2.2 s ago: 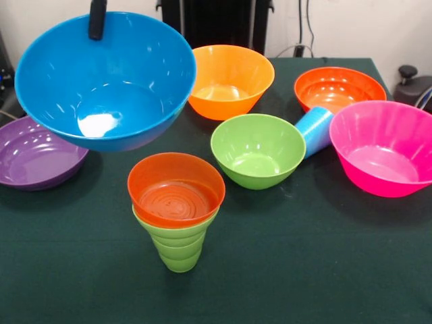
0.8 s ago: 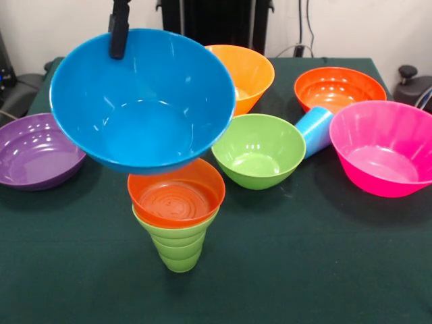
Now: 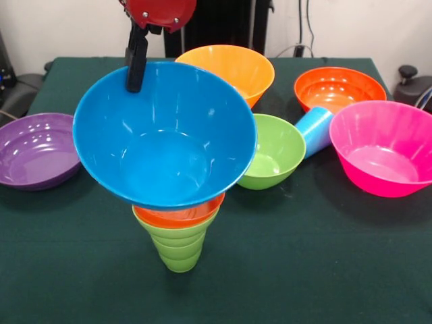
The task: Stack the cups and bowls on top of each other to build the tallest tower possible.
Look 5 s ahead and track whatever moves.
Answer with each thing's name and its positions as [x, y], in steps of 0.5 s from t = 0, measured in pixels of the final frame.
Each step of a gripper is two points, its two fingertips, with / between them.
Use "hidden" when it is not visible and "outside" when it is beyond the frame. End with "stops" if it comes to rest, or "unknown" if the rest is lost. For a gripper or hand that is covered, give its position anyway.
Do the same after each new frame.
blue bowl: [165, 136] [174, 146] [191, 153] [215, 154] [230, 154] [224, 151] [188, 140] [142, 132] [121, 128] [142, 131] [166, 141]
gripper: [128, 85]/[128, 85] [133, 95]/[133, 95] [146, 100]/[146, 100] [161, 101]/[161, 101] [182, 105]/[182, 105] [180, 107]/[180, 107] [154, 98]/[154, 98] [108, 87]/[108, 87] [91, 86]/[91, 86] [110, 90]/[110, 90] [133, 101]/[133, 101]

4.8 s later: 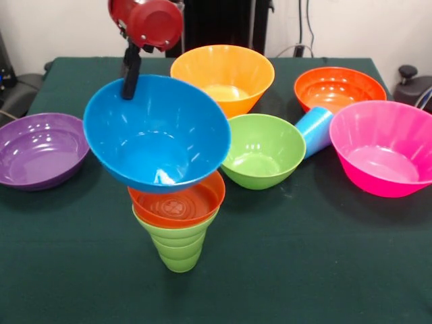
blue bowl: [157, 134] [179, 152] [182, 163] [177, 164] [168, 163] [157, 163] [156, 168] [163, 182] [177, 196] [181, 201] [167, 192]
small orange bowl: [176, 191] [177, 187] [175, 192] [173, 192] [168, 192] [162, 193] [161, 197] [163, 206] [170, 214] [172, 217] [166, 211]
green ribbed cup: [177, 228] [177, 226] [176, 228] [175, 228] [173, 228] [169, 228] [168, 230] [168, 233] stops
gripper: [123, 94]/[123, 94] [146, 113]/[146, 113] [151, 127]/[151, 127] [146, 126]/[146, 126] [133, 124]/[133, 124] [125, 124]/[125, 124] [122, 128]/[122, 128] [127, 144]/[127, 144] [145, 158]/[145, 158] [143, 159]/[143, 159] [129, 152]/[129, 152]

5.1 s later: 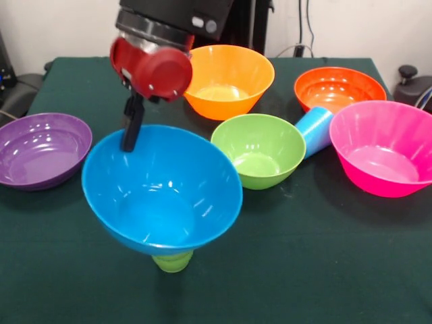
blue bowl: [162, 190] [136, 151] [136, 146] [146, 151] [171, 155] [198, 164] [192, 169] [165, 167] [118, 168] [125, 175] [167, 184]
small orange bowl: [165, 209] [165, 206] [165, 206] [165, 206] [165, 206] [165, 206] [165, 206] [164, 205] [159, 201] [160, 202] [164, 206]
gripper: [124, 147]/[124, 147] [98, 106]/[98, 106] [94, 96]/[94, 96] [102, 101]/[102, 101] [126, 104]/[126, 104] [156, 121]/[156, 121] [160, 130]/[160, 130] [134, 128]/[134, 128] [86, 125]/[86, 125] [96, 132]/[96, 132] [140, 146]/[140, 146]

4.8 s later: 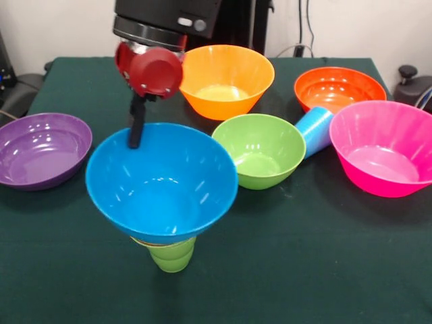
blue bowl: [161, 183] [176, 186] [149, 179] [129, 177] [133, 181] [155, 192] stops
small orange bowl: [161, 205] [168, 208] [156, 207] [146, 206] [147, 208] [157, 214] stops
green ribbed cup: [167, 234] [167, 236] [164, 236] [160, 237] [159, 238] [164, 241] stops
gripper: [127, 142]/[127, 142] [146, 146]/[146, 146] [120, 139]/[120, 139] [99, 135]/[99, 135] [104, 139]/[104, 139] [131, 152]/[131, 152] [134, 154]/[134, 154] [129, 152]/[129, 152] [125, 149]/[123, 146] [127, 153]/[119, 141] [127, 153]/[119, 140]

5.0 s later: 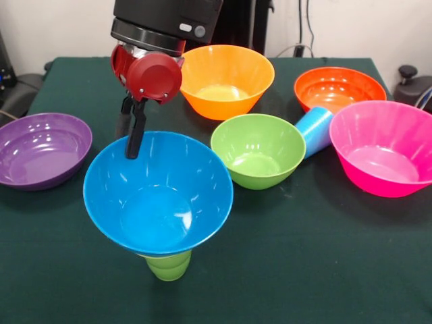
gripper: [127, 152]/[119, 140] [119, 103]/[112, 93] [114, 18]/[106, 11] outside [262, 82]/[235, 66] [261, 148]/[239, 126] [251, 146]/[235, 129] [245, 96]/[233, 84] [287, 44]/[274, 36] [333, 27]/[318, 22] [315, 32]/[304, 28]

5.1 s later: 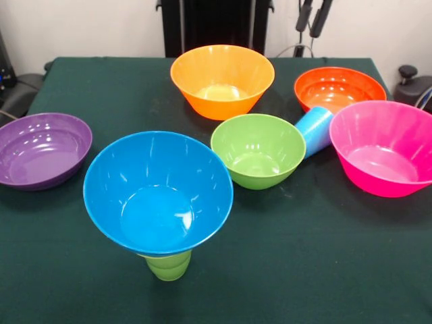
gripper: [311, 33]/[300, 29] [302, 48]/[293, 45] [307, 66]/[299, 62] [305, 72]/[297, 66] [296, 69]/[290, 62] [291, 77]/[285, 71] [290, 88]/[284, 82] [294, 84]/[287, 78] [301, 61]/[294, 57] [307, 51]/[296, 48] [318, 68]/[304, 66]

